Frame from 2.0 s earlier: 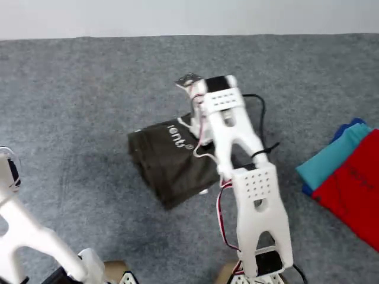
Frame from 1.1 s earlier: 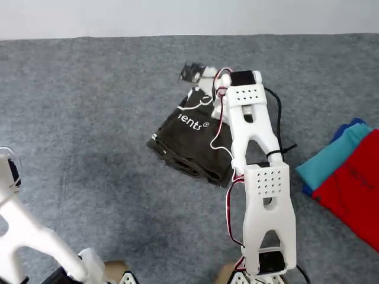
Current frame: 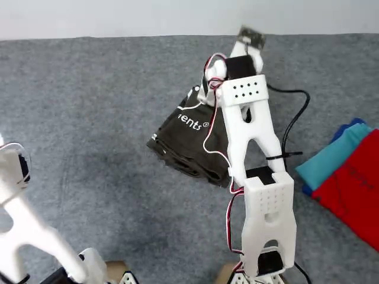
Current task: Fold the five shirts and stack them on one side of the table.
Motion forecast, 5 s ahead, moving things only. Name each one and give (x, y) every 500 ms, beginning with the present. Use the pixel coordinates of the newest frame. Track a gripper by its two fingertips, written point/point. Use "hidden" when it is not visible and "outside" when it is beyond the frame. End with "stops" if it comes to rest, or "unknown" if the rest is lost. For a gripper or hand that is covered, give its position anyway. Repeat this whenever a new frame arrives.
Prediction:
dark folded shirt with white print: (205, 137) (205, 137) (205, 137) (204, 135) (216, 133) (265, 126) (297, 122) (340, 140) (353, 159) (352, 170) (352, 170)
right gripper: (214, 109)/(240, 118) (212, 121)/(242, 135) (215, 124)/(238, 138) (227, 129)/(232, 133) (239, 127)/(244, 130) (282, 117)/(287, 120) (310, 111)/(315, 114) (357, 130)/(362, 133) (374, 151)/(378, 155) (374, 169)/(378, 172) (372, 159)/(378, 169)

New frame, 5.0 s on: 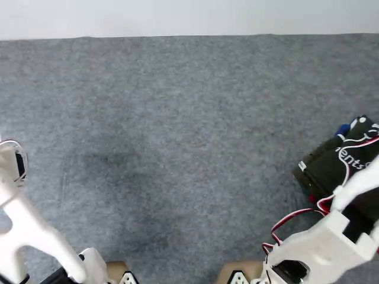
left gripper: (8, 160)/(13, 159) (8, 160)/(13, 159) (8, 160)/(13, 159) (8, 160)/(13, 159) (8, 160)/(13, 159) (8, 160)/(13, 159) (11, 158)/(16, 157) (26, 159)/(31, 158) (63, 177)/(68, 176) (85, 187)/(90, 187) (106, 189)/(111, 189)
right gripper: (372, 159)/(378, 169) (371, 171)/(378, 182) (366, 157)/(376, 168) (361, 143)/(374, 154) (355, 127)/(369, 137) (349, 121)/(364, 130) (333, 133)/(348, 140) (305, 149)/(320, 154) (286, 170)/(298, 175) (257, 182)/(264, 184) (253, 192)/(258, 192)

